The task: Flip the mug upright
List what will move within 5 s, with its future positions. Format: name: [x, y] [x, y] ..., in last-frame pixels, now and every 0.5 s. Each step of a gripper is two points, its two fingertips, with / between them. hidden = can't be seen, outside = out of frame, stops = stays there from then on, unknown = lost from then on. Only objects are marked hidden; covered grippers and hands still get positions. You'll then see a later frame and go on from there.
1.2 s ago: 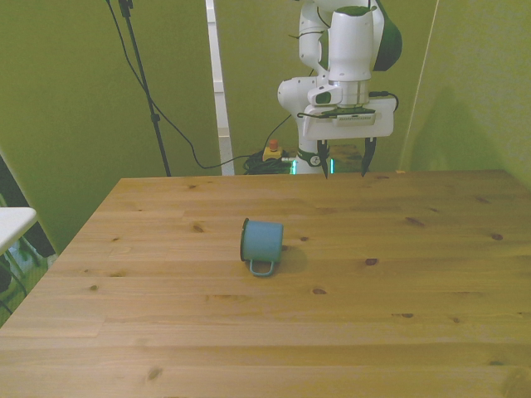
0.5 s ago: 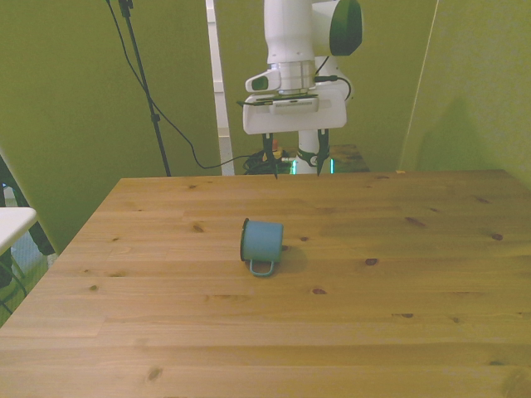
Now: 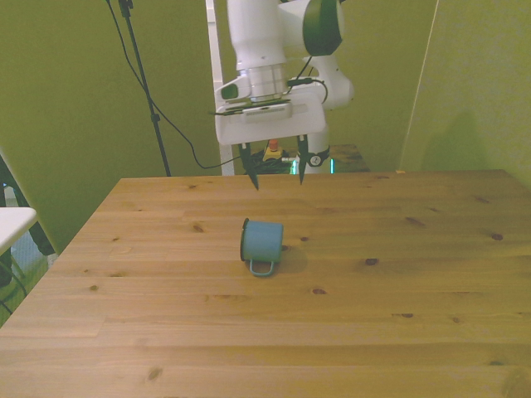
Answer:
blue enamel mug: [262, 244] [262, 244] [262, 244] [265, 244] [265, 245] [271, 245] [276, 245] [277, 243] [280, 228] [286, 214] [294, 221]
gripper: [259, 184]/[299, 180] [230, 212]/[267, 204] [245, 231]/[278, 216] [262, 233]/[293, 213] [268, 240]/[296, 219] [274, 237]/[301, 216] [284, 236]/[297, 224] [293, 231]/[299, 227] [298, 214]/[298, 214] [303, 197]/[303, 197] [316, 212]/[316, 212]

